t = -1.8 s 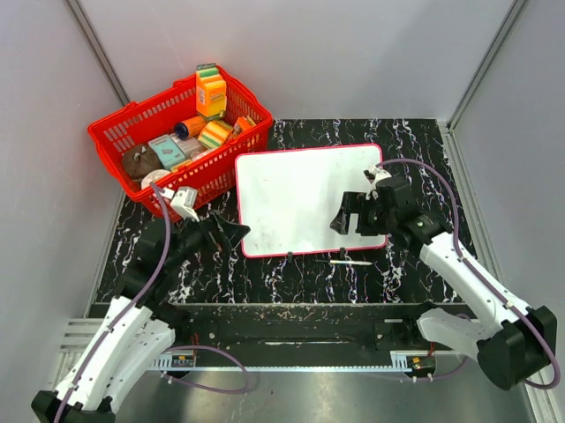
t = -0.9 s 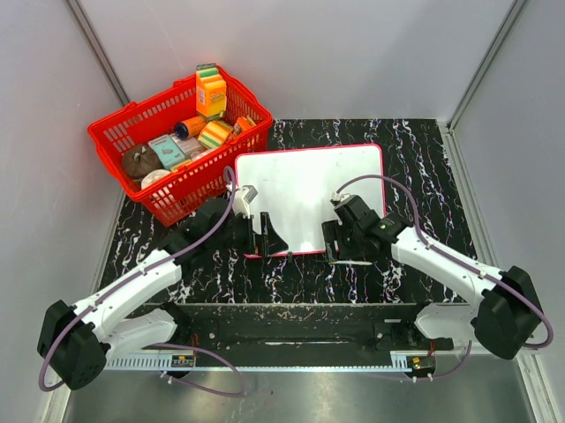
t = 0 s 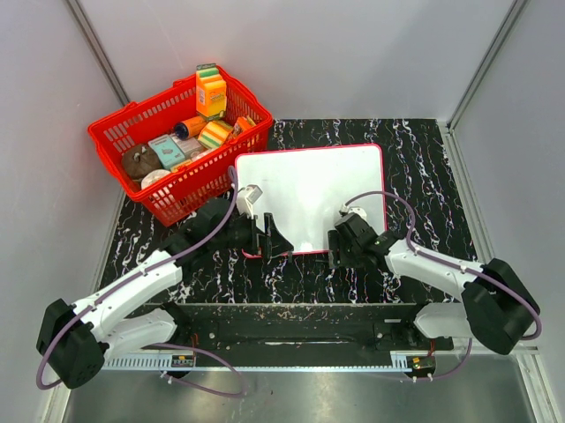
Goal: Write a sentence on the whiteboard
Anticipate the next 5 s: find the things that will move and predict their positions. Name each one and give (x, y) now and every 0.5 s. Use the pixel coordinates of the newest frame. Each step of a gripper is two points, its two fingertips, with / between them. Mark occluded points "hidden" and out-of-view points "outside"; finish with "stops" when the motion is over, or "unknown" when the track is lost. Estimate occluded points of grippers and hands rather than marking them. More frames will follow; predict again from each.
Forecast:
white marker with black cap: (344, 262) (344, 264) (343, 273) (343, 281) (344, 286) (345, 289) (345, 289) (346, 289) (340, 287) (334, 283) (329, 263)
robot's left gripper: (274, 241)/(293, 247) (274, 241)/(293, 247) (273, 245)/(292, 250) (302, 288)/(307, 290) (319, 293)/(319, 293) (327, 278)/(327, 278) (313, 275)/(319, 275) (285, 259)/(302, 266) (267, 250)/(286, 257) (265, 253)/(284, 262) (295, 270)/(309, 282)
robot's right gripper: (331, 262)/(353, 260) (327, 260)/(349, 259) (322, 269)/(345, 272) (322, 273)/(346, 276) (327, 280)/(351, 285) (328, 285)/(351, 289) (329, 282)/(352, 286) (337, 281)/(351, 282) (340, 282)/(340, 282) (333, 271)/(333, 271) (329, 250)/(329, 250)

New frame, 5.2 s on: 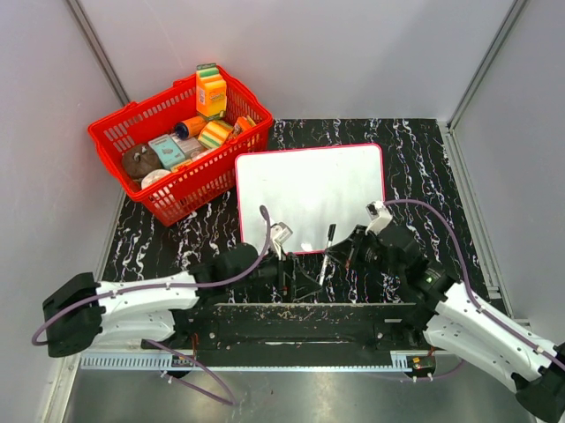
white marker with black cap: (327, 254) (329, 247) (324, 247) (315, 253) (319, 261) (321, 266) stops
robot's left gripper: (307, 273)/(321, 285) (333, 271)/(333, 271) (324, 264)/(325, 265) (303, 277)/(304, 278) (309, 287)/(310, 288) (310, 287)/(310, 288) (310, 287)/(310, 289) (311, 289)/(312, 291) (311, 290)/(311, 292) (311, 290)/(312, 292) (306, 282)/(313, 305)
robot's right gripper: (328, 251)/(328, 251) (332, 248)/(332, 248) (325, 254)/(345, 250) (316, 268)/(325, 254) (309, 273)/(311, 265) (313, 275)/(315, 269) (312, 276)/(313, 274) (314, 277)/(316, 273) stops

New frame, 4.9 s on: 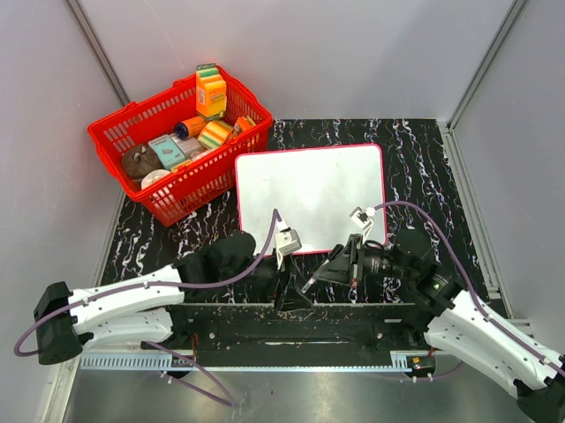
red-framed whiteboard: (312, 200) (312, 200) (312, 200) (312, 200) (312, 200) (312, 200) (312, 198) (313, 197) (317, 205) (325, 217) (326, 218)
white marker with black cap: (322, 270) (327, 267) (345, 251) (352, 245) (360, 233) (359, 226) (363, 220) (368, 217) (368, 219) (369, 220) (371, 224)
robot's left gripper: (308, 284)/(313, 305) (298, 272)/(307, 297) (277, 255)/(298, 274) (269, 263)/(294, 271) (281, 265)/(300, 269) (284, 264)/(298, 266) (289, 258)/(296, 258) (291, 258)/(296, 259) (299, 268)/(303, 269) (303, 285)/(317, 288) (297, 295)/(326, 305)
robot's right gripper: (315, 273)/(315, 273) (323, 266)/(323, 266) (343, 249)/(343, 249) (347, 246)/(348, 245) (359, 231)/(359, 231) (346, 228)/(346, 228) (357, 219)/(358, 219) (361, 216)/(362, 216) (362, 218)/(362, 218) (363, 220)/(363, 219) (365, 223)/(365, 223)

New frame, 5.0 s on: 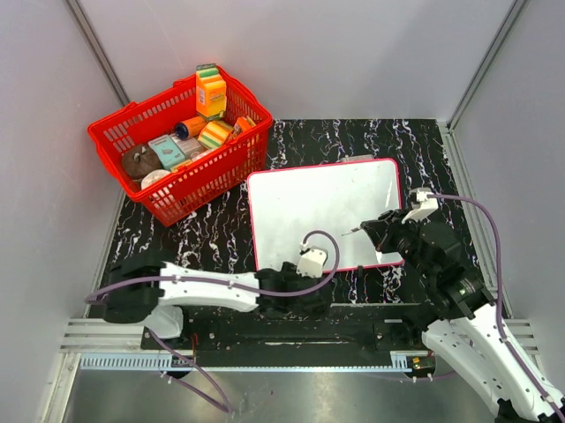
white marker with black cap: (372, 224) (373, 226) (373, 228) (368, 228) (360, 227) (357, 226) (357, 226) (358, 225) (358, 225) (356, 222) (348, 217)
robot's left gripper: (297, 294)/(326, 305) (291, 266)/(317, 276) (248, 227)/(270, 229) (235, 235)/(254, 231) (241, 224)/(258, 223) (248, 211)/(263, 211) (254, 205)/(266, 208) (260, 202)/(265, 204) (263, 209)/(265, 210) (267, 213)/(269, 214) (268, 214)/(270, 215)
robot's right gripper: (366, 223)/(366, 223) (367, 224)/(367, 224) (365, 227)/(366, 227) (362, 227)/(362, 227) (353, 225)/(353, 225) (351, 224)/(351, 224) (351, 224)/(351, 224) (352, 223)/(352, 223) (350, 224)/(350, 224) (349, 221)/(349, 221) (342, 216)/(343, 216)

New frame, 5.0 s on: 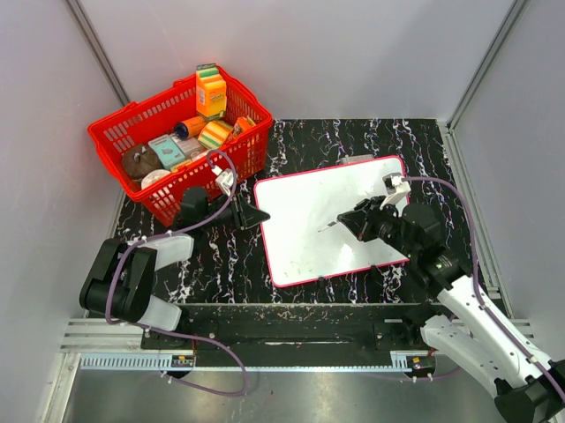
white marker with black cap: (348, 217) (344, 215) (343, 214) (342, 213) (341, 212) (341, 211) (340, 211) (340, 211) (338, 202) (334, 195) (321, 189)
robot's right gripper: (342, 215)/(342, 215) (337, 213)/(337, 213) (337, 213)/(337, 213) (336, 213)/(336, 213) (336, 213)/(336, 213) (335, 210)/(335, 210) (335, 210)/(335, 210) (335, 210)/(335, 210) (332, 202)/(332, 201) (331, 193)/(331, 193) (314, 190)/(314, 190)

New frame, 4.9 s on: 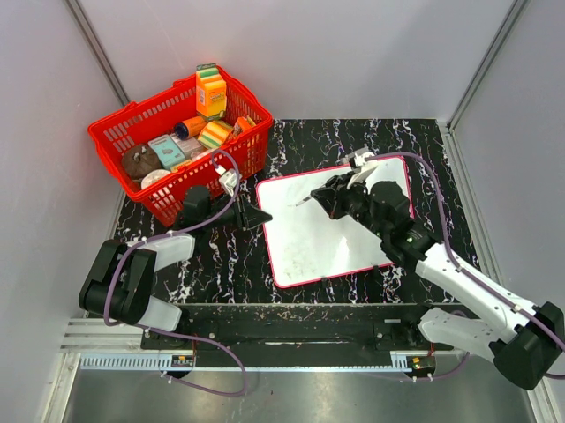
white marker with black cap: (322, 190) (315, 179) (307, 180) (305, 180) (306, 181) (308, 186) (309, 187) (308, 181) (309, 182) (312, 185) (313, 186)
robot's right gripper: (315, 191)/(315, 191) (308, 177)/(308, 176) (296, 180)/(297, 180) (293, 180)/(294, 180) (294, 182)/(294, 182) (297, 188)/(297, 188) (299, 190)/(300, 190) (298, 182)/(298, 182) (298, 182)/(299, 182) (302, 187)/(302, 187) (304, 188)/(304, 188)

